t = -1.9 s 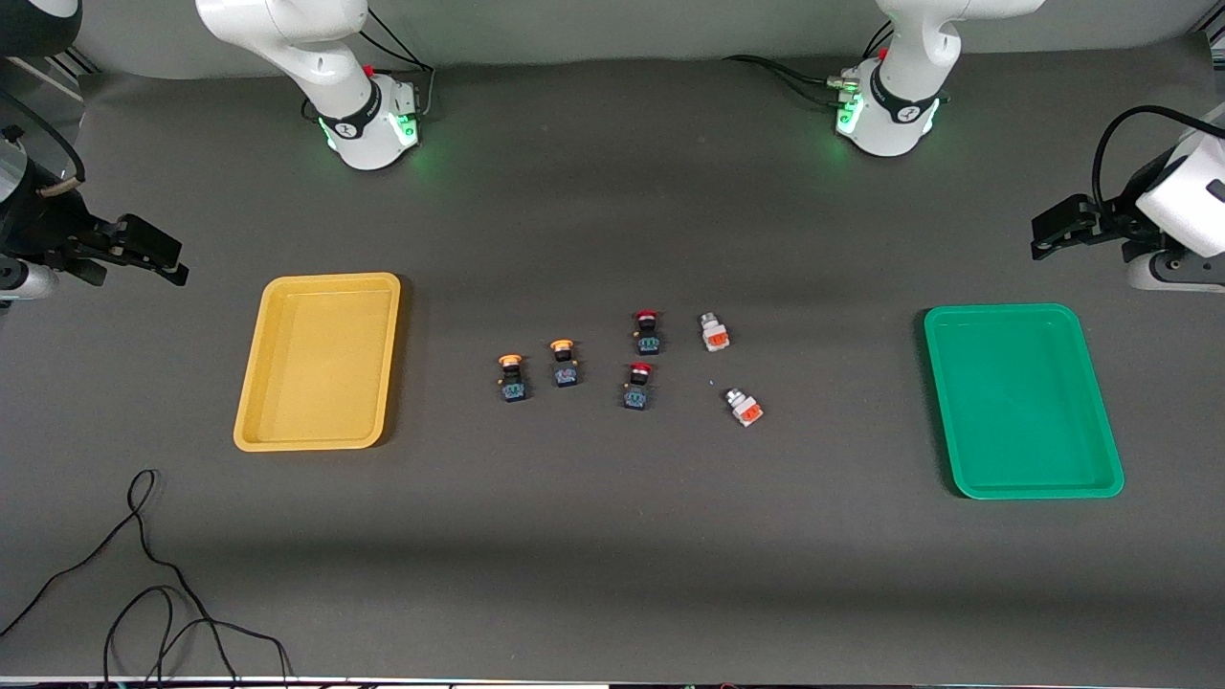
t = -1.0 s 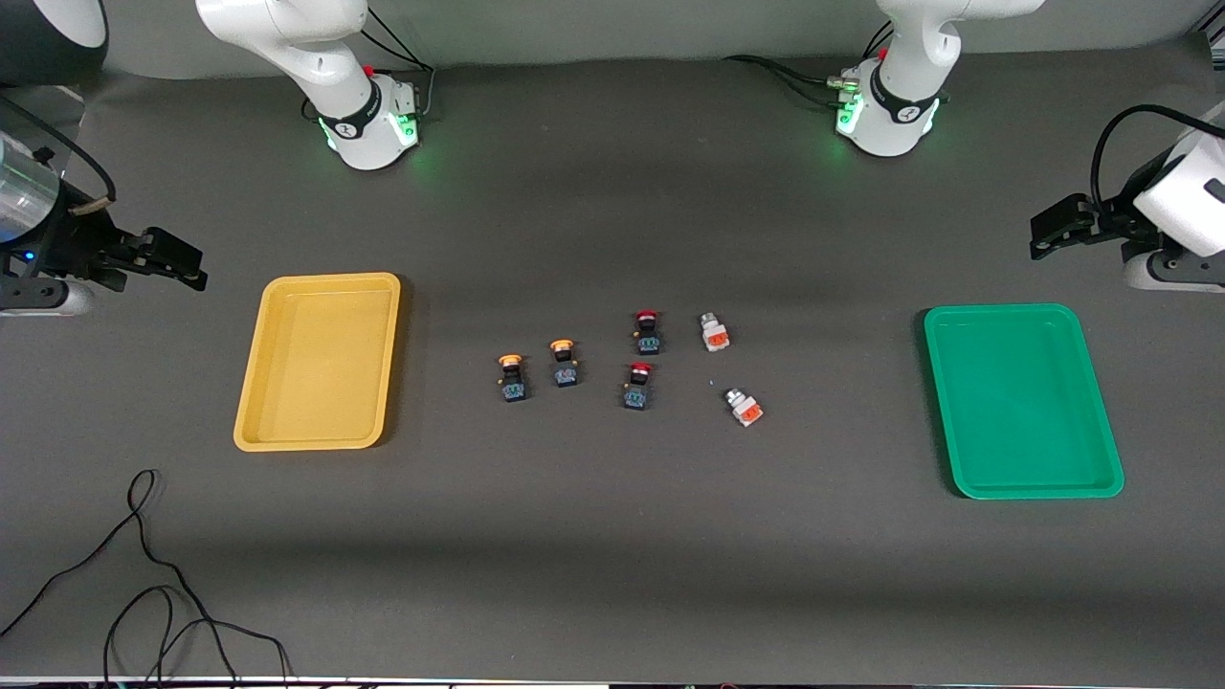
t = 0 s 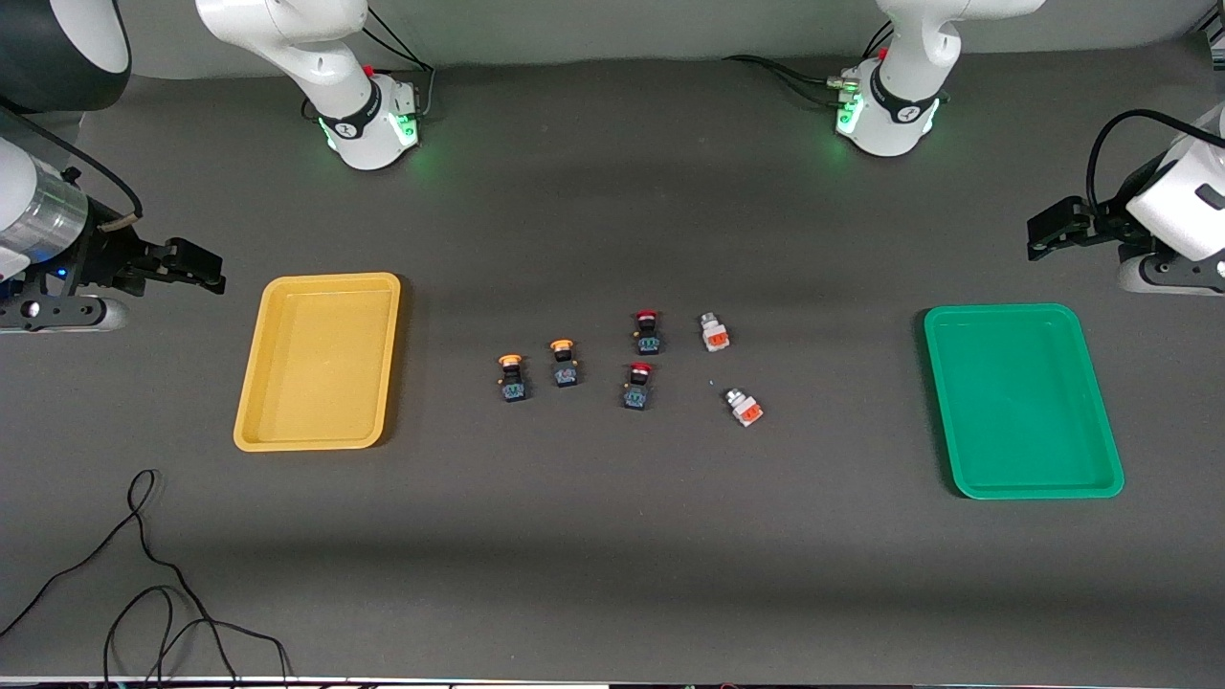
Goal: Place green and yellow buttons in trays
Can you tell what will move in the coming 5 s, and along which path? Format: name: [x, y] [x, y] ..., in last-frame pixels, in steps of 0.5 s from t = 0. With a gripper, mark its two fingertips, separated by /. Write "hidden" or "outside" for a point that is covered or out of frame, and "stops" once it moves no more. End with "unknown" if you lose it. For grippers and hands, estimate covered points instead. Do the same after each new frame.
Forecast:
yellow-capped black button: [511, 377] [511, 377] [511, 377] [511, 377] [511, 377] [511, 377] [485, 379] [456, 380] [365, 371] [321, 364] [320, 362]
robot's left gripper: [1035, 253]/[1118, 256] [1030, 253]/[1114, 256] [1013, 259]/[1096, 264] [889, 257]/[966, 250] [765, 274]/[828, 254] [729, 298]/[781, 275] [708, 347]/[753, 324] [697, 364]/[741, 345] [683, 352]/[726, 338] [696, 348]/[719, 342] [712, 358]/[735, 352]
robot's right gripper: [147, 289]/[221, 287] [228, 285]/[301, 282] [311, 292]/[379, 294] [378, 322]/[438, 324] [448, 342]/[500, 344] [477, 362]/[525, 364] [489, 372]/[523, 373] [475, 376]/[493, 378] [350, 356]/[370, 357] [290, 352]/[310, 351] [300, 351]/[318, 349]

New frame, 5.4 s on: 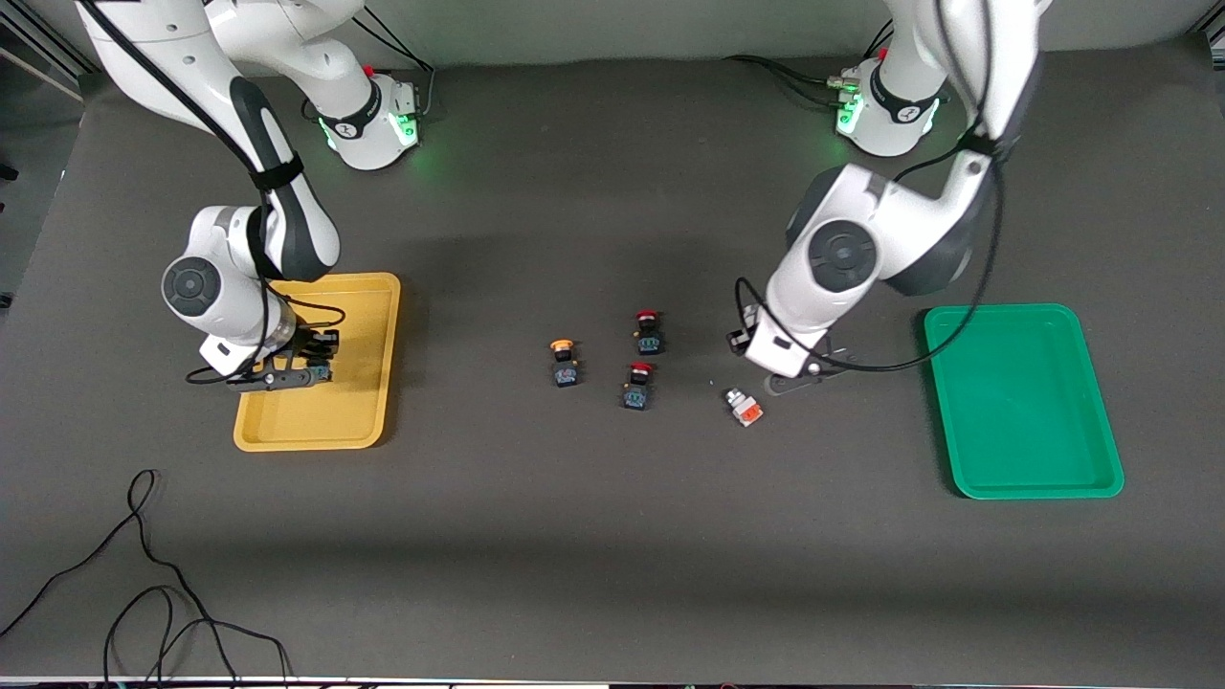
yellow-capped black button: [320, 360] [333, 361] [349, 362] [354, 364] [354, 364] [354, 364] [354, 364] [354, 364] hidden hidden hidden
yellow-capped black button: [565, 362] [565, 362] [565, 362] [565, 362] [565, 362] [565, 362] [565, 362] [565, 362] [516, 360] [465, 359] [410, 359]
white and orange button: [752, 323] [898, 319] [1021, 350] [1011, 384] [994, 391] [978, 398] stops
robot's left gripper: [747, 349]/[772, 340] [881, 351]/[910, 350] [1024, 366]/[1054, 368] [984, 407]/[1009, 406] [974, 412]/[1012, 409] [1018, 408]/[1080, 403] [932, 406]/[994, 401] [781, 415]/[829, 387] [732, 422]/[769, 389] [735, 430]/[770, 399] [732, 420]/[752, 404]
robot's right gripper: [311, 355]/[328, 354] [324, 355]/[340, 355] [347, 358]/[363, 357] [329, 358]/[375, 357] [363, 352]/[414, 355] [481, 350]/[532, 359] [521, 366]/[569, 374] [536, 363]/[583, 369] [554, 374]/[577, 376] [519, 379]/[541, 383] [362, 366]/[387, 369]

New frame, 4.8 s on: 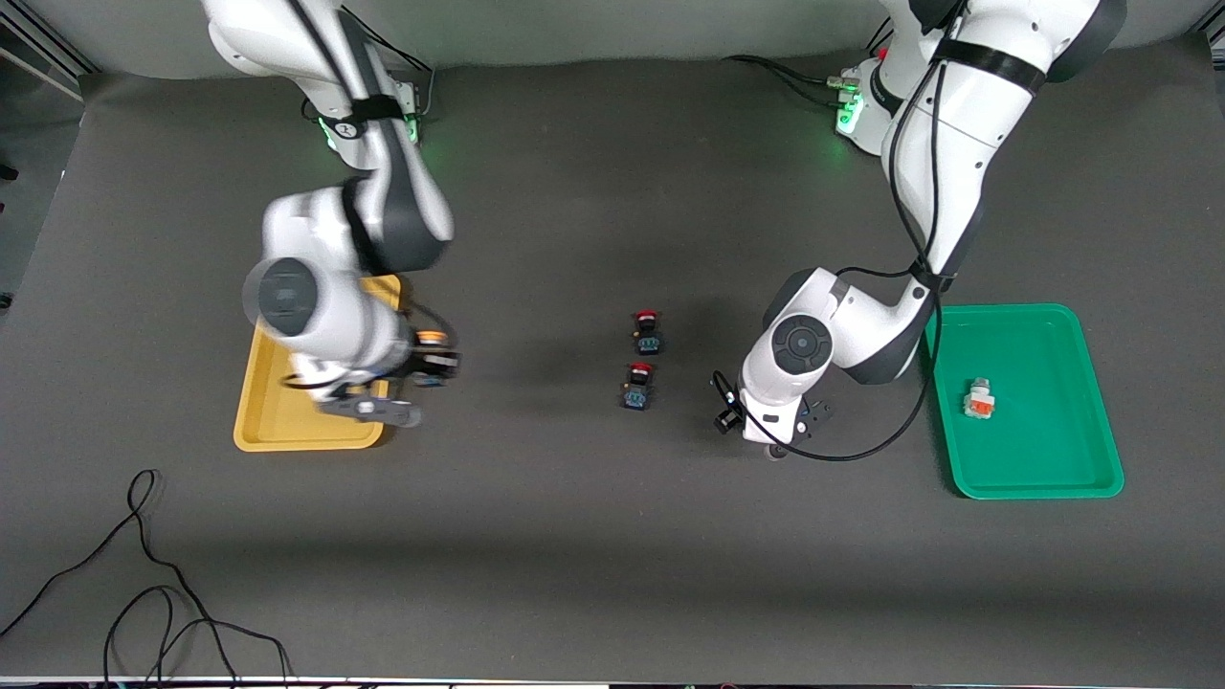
yellow-capped black button: [431, 358] [366, 362] [302, 366] [287, 370] [299, 373] stops
white and orange button: hidden hidden [871, 350] [924, 366] [1006, 390] [1022, 396] [1031, 401] stops
robot's left gripper: [727, 423]/[756, 399] [734, 420]/[750, 406] [794, 374]/[818, 362] [1031, 376]/[1060, 373] [998, 393]/[1020, 391] [1014, 398]/[1036, 397] [1046, 418]/[1098, 418] [1111, 388]/[1185, 393] [1086, 306]/[1173, 318] [996, 281]/[1083, 289] [1017, 288]/[1101, 290]
robot's right gripper: [420, 368]/[445, 372] [270, 369]/[296, 369] [265, 375]/[290, 374] [311, 378]/[333, 377] [301, 381]/[324, 379] [286, 381]/[314, 378] [254, 379]/[301, 372] [169, 345]/[220, 335] [88, 290]/[156, 284] [144, 286]/[215, 291] [129, 300]/[199, 304]

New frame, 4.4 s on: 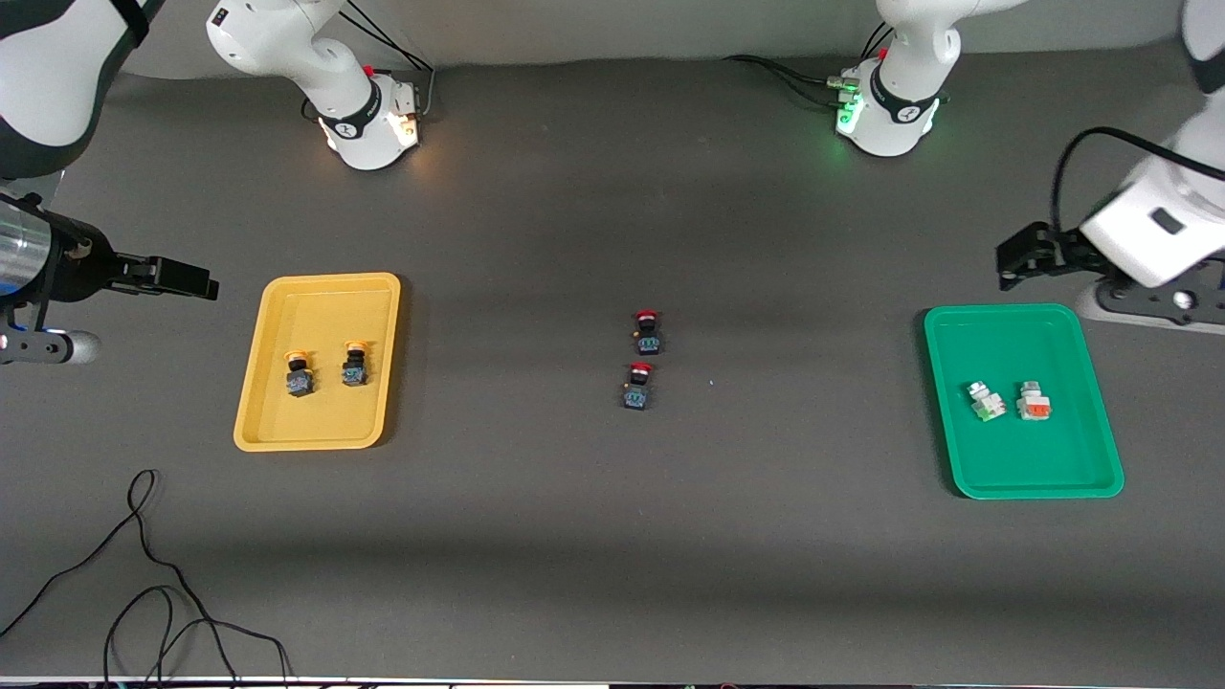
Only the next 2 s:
robot's right gripper: [141, 285]/[212, 290] [136, 298]/[205, 303] [115, 287]/[187, 287] [117, 288]/[188, 284] [144, 287]/[216, 280]

